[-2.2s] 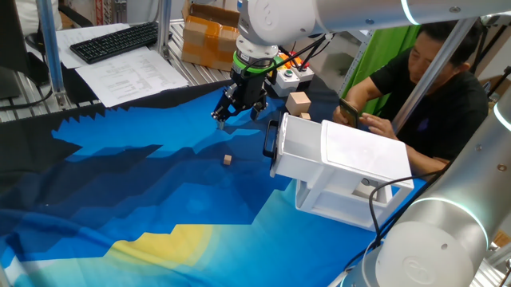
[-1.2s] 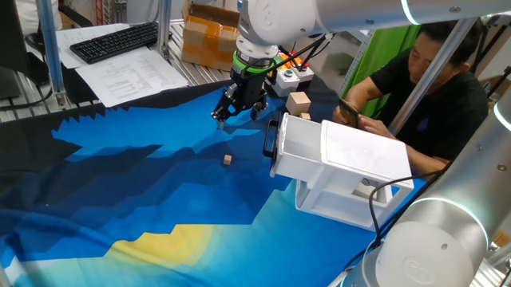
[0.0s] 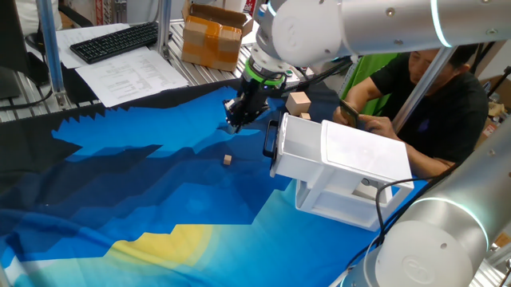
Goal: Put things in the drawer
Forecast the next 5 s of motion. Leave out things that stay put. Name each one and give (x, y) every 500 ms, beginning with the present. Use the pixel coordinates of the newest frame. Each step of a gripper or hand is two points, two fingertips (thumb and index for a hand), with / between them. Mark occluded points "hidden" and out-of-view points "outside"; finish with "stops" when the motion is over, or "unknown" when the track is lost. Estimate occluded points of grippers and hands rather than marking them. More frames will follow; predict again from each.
human hand on the right: (362, 116)/(359, 117) (363, 114)/(364, 121) (363, 117)/(360, 120) (361, 117)/(359, 120) (360, 115)/(359, 120) (360, 115)/(358, 119) (359, 117)/(357, 122) (359, 118)/(358, 121) (363, 118)/(359, 120) (367, 117)/(362, 123) (369, 119)/(364, 127)
gripper: (231, 131)/(233, 130) (231, 129)/(232, 128) (220, 137)/(238, 132) (219, 142)/(237, 137) (217, 152)/(235, 147) (215, 160)/(233, 155) (216, 160)/(233, 154) (216, 163)/(233, 157) (216, 164)/(232, 158) (218, 164)/(230, 159) (221, 163)/(227, 160)

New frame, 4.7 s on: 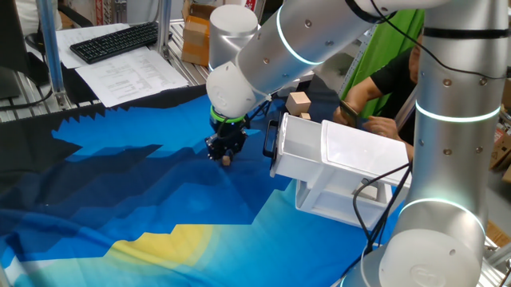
small wooden cube: (226, 160) (226, 160) (222, 159) (224, 145) (232, 135) (238, 127) (239, 126) (239, 125) (260, 126) (266, 140) (270, 151)
white drawer with black handle: (315, 153) (315, 153) (315, 153) (315, 153) (314, 153) (313, 152) (313, 152) (312, 152) (307, 151) (300, 151) (295, 151)
white plastic drawer cabinet: (354, 174) (354, 174) (354, 174) (354, 174) (352, 171) (350, 169) (350, 169) (350, 169) (346, 169) (339, 169) (335, 169)
dark smartphone: (350, 114) (350, 115) (353, 116) (354, 117) (355, 118) (355, 119) (355, 121) (355, 123) stops
human hand on the right: (368, 117)/(363, 124) (369, 120)/(365, 128) (374, 121)/(370, 129) (402, 141)/(400, 148) (402, 147)/(399, 154) (402, 152)/(398, 158) (400, 147)/(397, 154) (399, 142)/(397, 149) (395, 143)/(393, 150) (391, 145)/(388, 151) (387, 146)/(384, 151)
gripper: (218, 164)/(230, 159) (221, 163)/(227, 160) (218, 162)/(223, 160) (219, 146)/(224, 145) (235, 133)/(240, 131) (234, 129)/(240, 128) (234, 129)/(240, 128) (235, 129)/(241, 128) (257, 123)/(263, 122) (273, 120)/(278, 119) (273, 125)/(280, 122)

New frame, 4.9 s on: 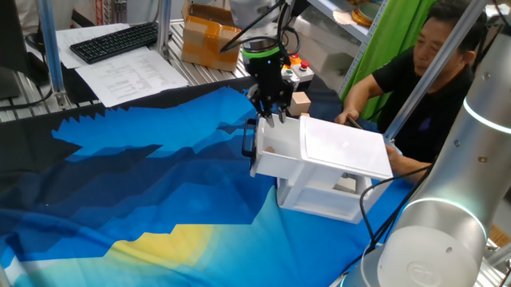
small wooden cube: (270, 151) (271, 151) (276, 150) (278, 150) (278, 150) (285, 153) (294, 156) (297, 156) (298, 157) (298, 157) hidden
white drawer with black handle: (295, 151) (295, 151) (300, 151) (302, 151) (302, 151) (310, 154) (320, 157) (322, 158) (324, 159) (326, 159) (334, 162)
white plastic drawer cabinet: (335, 169) (335, 170) (339, 174) stops
human hand on the right: (387, 146)/(384, 151) (387, 145)/(385, 151) (396, 151)/(392, 158) (398, 151)/(394, 159) (383, 133)/(380, 141) (366, 123)/(362, 129) (359, 124)/(354, 128) (359, 124)/(354, 128) (359, 124)/(354, 128) (363, 127)/(359, 132) (386, 142)/(382, 151)
gripper: (273, 125)/(280, 122) (270, 125)/(273, 124) (263, 126)/(263, 126) (249, 126)/(249, 126) (248, 127)/(248, 127) (254, 136)/(254, 136) (270, 136)/(270, 136) (270, 136)/(270, 136) (270, 138)/(270, 138) (270, 138)/(270, 138) (285, 139)/(285, 139)

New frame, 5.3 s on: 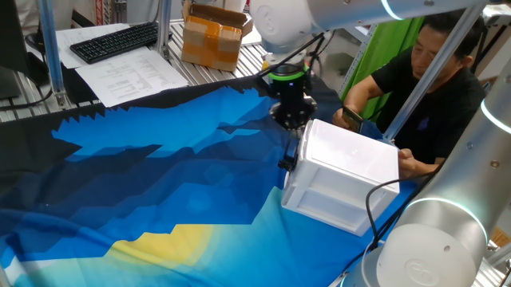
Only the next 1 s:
gripper: (297, 137)/(297, 137) (299, 137)/(299, 137) (282, 130)/(282, 130)

